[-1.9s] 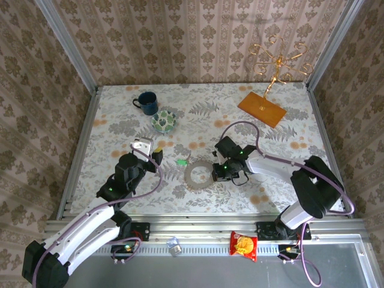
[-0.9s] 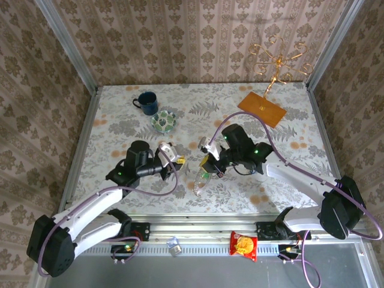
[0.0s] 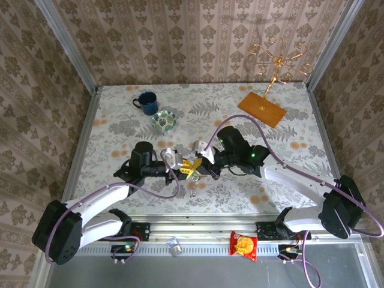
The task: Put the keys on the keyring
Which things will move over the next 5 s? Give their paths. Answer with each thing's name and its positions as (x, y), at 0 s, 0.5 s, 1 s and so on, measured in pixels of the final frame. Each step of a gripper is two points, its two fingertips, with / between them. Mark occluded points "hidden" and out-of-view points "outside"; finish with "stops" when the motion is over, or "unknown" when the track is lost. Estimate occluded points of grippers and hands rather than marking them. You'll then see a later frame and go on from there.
large metal keyring disc: (195, 178) (194, 176) (194, 178) (193, 178) (192, 179) (192, 180) (188, 181) (191, 181) (192, 184) stops
robot's right gripper: (193, 168)/(193, 168) (198, 173)/(201, 162) (202, 180)/(203, 168) (199, 185)/(199, 173) (201, 186)/(200, 178) (199, 176)/(199, 169) (195, 177)/(195, 170) (194, 174)/(194, 174) stops

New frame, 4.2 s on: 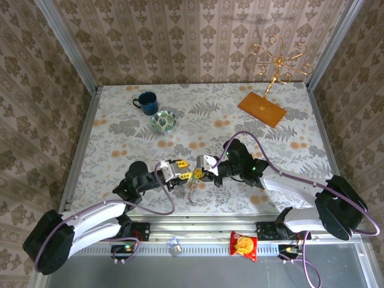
robot's left gripper: (190, 165)/(192, 172) (187, 172)/(189, 177) (190, 172)/(192, 177) (191, 174)/(192, 177) (191, 173)/(192, 178) (191, 173)/(192, 178) (193, 177)/(193, 178) (191, 172)/(191, 172) stops
robot's right gripper: (194, 176)/(194, 175) (194, 176)/(194, 175) (193, 176)/(193, 176) (193, 177)/(193, 176) (193, 177)/(193, 176) (194, 176)/(194, 175) (194, 178)/(194, 178) (199, 176)/(199, 170) (198, 174)/(198, 168) (195, 176)/(195, 172) (195, 175)/(195, 172)

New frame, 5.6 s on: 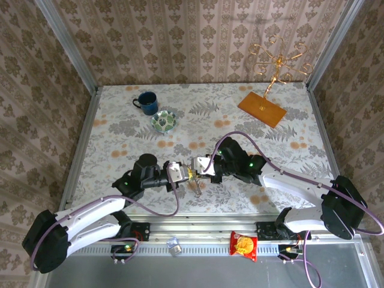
robot's right gripper: (195, 173)/(195, 173) (195, 174)/(195, 173) (200, 171)/(202, 160) (195, 168)/(202, 158) (193, 171)/(200, 163) (202, 172)/(210, 165) (215, 169)/(223, 163) (244, 162)/(253, 164) (249, 171)/(256, 172) (250, 170)/(254, 170) (252, 170)/(253, 170)

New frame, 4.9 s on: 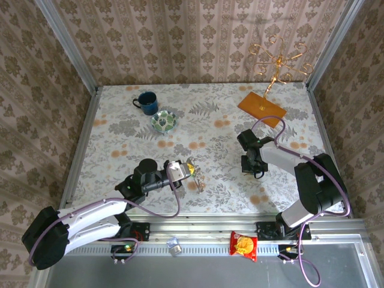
key with blue tag: (252, 172) (241, 173) (229, 175) (226, 180) (223, 182) (221, 182) (218, 179) (212, 175) (205, 173) (201, 172) (201, 172)
robot's right gripper: (252, 170)/(253, 170) (250, 169)/(250, 169) (227, 169)/(228, 169) (223, 174)/(223, 174) (218, 178)/(218, 178) (216, 178)/(219, 177) (217, 177)/(218, 177) (209, 160)/(210, 159) (202, 167)/(203, 166) (200, 168)/(200, 168) (198, 168)/(199, 167)

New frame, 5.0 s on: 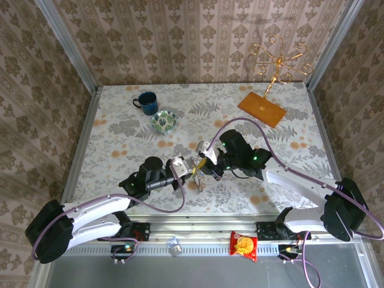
key with blue tag: (201, 172) (201, 172) (201, 171) (201, 171) (207, 166) (219, 164) (226, 182) (226, 185) stops
robot's right gripper: (198, 168)/(199, 167) (198, 167)/(198, 167) (199, 166)/(199, 166) (199, 165)/(200, 165) (201, 163)/(201, 163) (222, 156)/(222, 156) (226, 178)/(230, 177) (209, 175)/(213, 166) (204, 181)/(205, 170) (204, 179)/(205, 167) (203, 179)/(204, 166)

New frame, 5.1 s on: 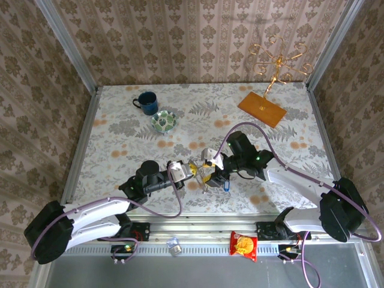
large metal keyring disc: (200, 176) (199, 176) (199, 176) (199, 177) (197, 181) (196, 184) (194, 187) (195, 184) stops
robot's right gripper: (203, 180)/(203, 167) (203, 186)/(202, 174) (205, 177)/(205, 171) (201, 173)/(201, 167) (200, 172)/(200, 171) (200, 174)/(200, 173) (200, 175)/(200, 175) (205, 174)/(206, 170) (203, 178)/(203, 174) (201, 176)/(201, 172) (201, 176)/(201, 175)

